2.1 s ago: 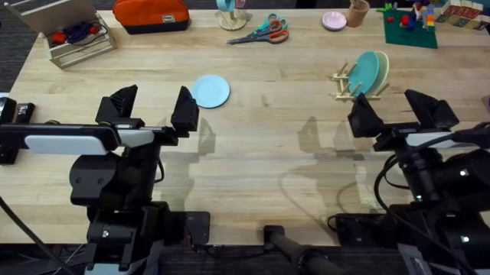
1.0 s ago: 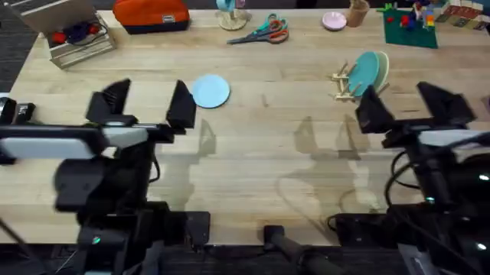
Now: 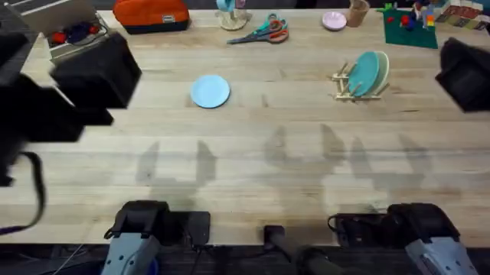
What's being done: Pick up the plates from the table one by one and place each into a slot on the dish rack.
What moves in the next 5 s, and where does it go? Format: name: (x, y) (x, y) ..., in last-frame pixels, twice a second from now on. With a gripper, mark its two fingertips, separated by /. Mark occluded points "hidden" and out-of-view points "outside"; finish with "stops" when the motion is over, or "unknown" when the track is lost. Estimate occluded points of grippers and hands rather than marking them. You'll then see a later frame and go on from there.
robot's left gripper: (21, 32)/(108, 31) (4, 5)/(98, 5) (37, 17)/(119, 18) (44, 17)/(122, 19) (56, 17)/(110, 19) (83, 18)/(83, 18) (100, 19)/(100, 19) (147, 50)/(147, 50) (178, 63)/(178, 63) (191, 67)/(191, 67) (196, 71)/(196, 71)
robot's right gripper: (456, 41)/outside (435, 39)/outside (430, 36)/outside stops

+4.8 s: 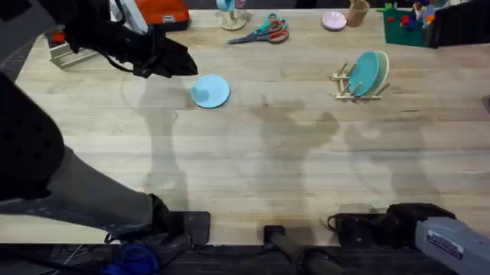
robot's left gripper: (194, 69)/(194, 69) (198, 75)/(198, 75) (195, 73)/(195, 73) (201, 87)/(201, 87) (205, 88)/(205, 88) (205, 87)/(205, 87) stops
robot's right gripper: (431, 36)/outside (416, 40)/(478, 35) (415, 40)/(477, 35) (415, 41)/(477, 35) (415, 41)/(477, 36) (415, 41)/(477, 36) (412, 38)/(470, 38) (371, 35)/(411, 43) (321, 34)/(353, 42) (284, 46)/(313, 51) (261, 53)/(288, 56)

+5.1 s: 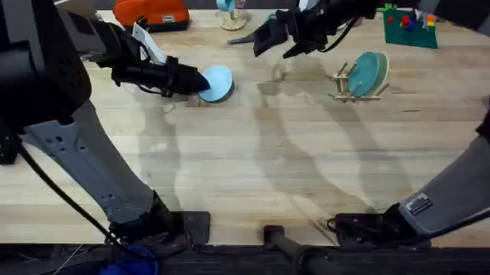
light blue plate: (215, 83) (215, 83) (215, 83) (215, 83) (215, 83) (215, 83) (215, 83) (214, 83) (214, 86) (226, 73) (258, 56)
robot's left gripper: (207, 85)/(207, 85) (207, 85)/(207, 85) (207, 85)/(207, 85) (207, 85)/(207, 85) (207, 85)/(207, 85) (207, 85)/(207, 85) (207, 85)/(207, 85) (206, 84)/(206, 84) (207, 88)/(207, 88) (191, 76)/(191, 76) (171, 72)/(171, 72)
robot's right gripper: (258, 52)/(285, 54) (241, 52)/(265, 56) (221, 63)/(246, 68) (211, 75)/(236, 80) (206, 73)/(231, 78) (205, 74)/(230, 81) (202, 77)/(227, 83) (218, 80)/(218, 80) (219, 84)/(219, 84) (223, 69)/(223, 69) (261, 51)/(262, 51)

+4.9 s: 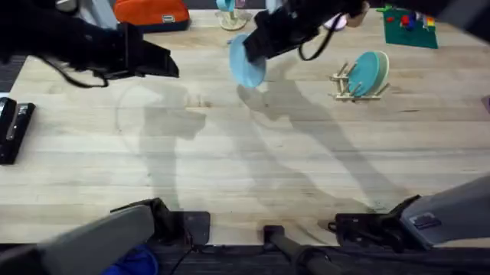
light blue plate: (247, 60) (300, 38) (356, 43) (382, 43) (397, 40) (420, 36) (436, 35) (439, 35) (439, 35) (448, 36) (450, 39)
robot's left gripper: (175, 71)/(175, 71) (155, 82)/(155, 82) (141, 91)/(142, 91) (132, 91)/(149, 91) (116, 91)/(166, 91) (117, 92)/(166, 91) (119, 99)/(168, 98) stops
robot's right gripper: (253, 58)/(253, 57) (307, 36)/(307, 36) (365, 41)/(366, 41) (395, 42)/(395, 42) (408, 38)/(408, 38) (434, 33)/(434, 33) (453, 32)/(453, 32) (454, 32)/(455, 32) (454, 32)/(455, 32) (464, 32)/(464, 32) (470, 36)/(471, 36)

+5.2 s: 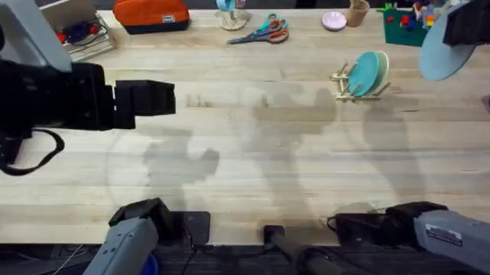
light blue plate: (449, 41) (442, 46) (436, 50) (428, 53) (418, 54) (409, 56) (396, 63) (390, 66) (387, 70) stops
robot's right gripper: (462, 40)/(462, 40) (449, 47)/(449, 47) (445, 47)/(446, 47) (430, 49)/(430, 49) (429, 48)/(429, 48) (417, 51)/(417, 51) (404, 57)/(404, 57) (398, 62)/(399, 62) (396, 61)/(401, 61) (395, 61)/(402, 61) (392, 59)/(409, 58)

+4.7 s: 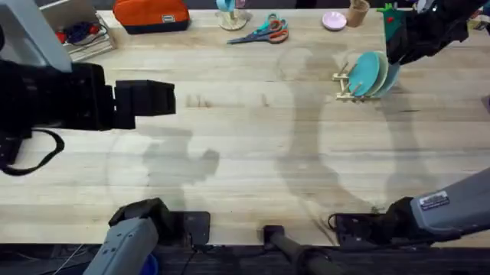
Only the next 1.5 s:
robot's right gripper: (396, 61)/(401, 61) (401, 47)/(428, 46) (430, 49)/(484, 48) (441, 58)/outside

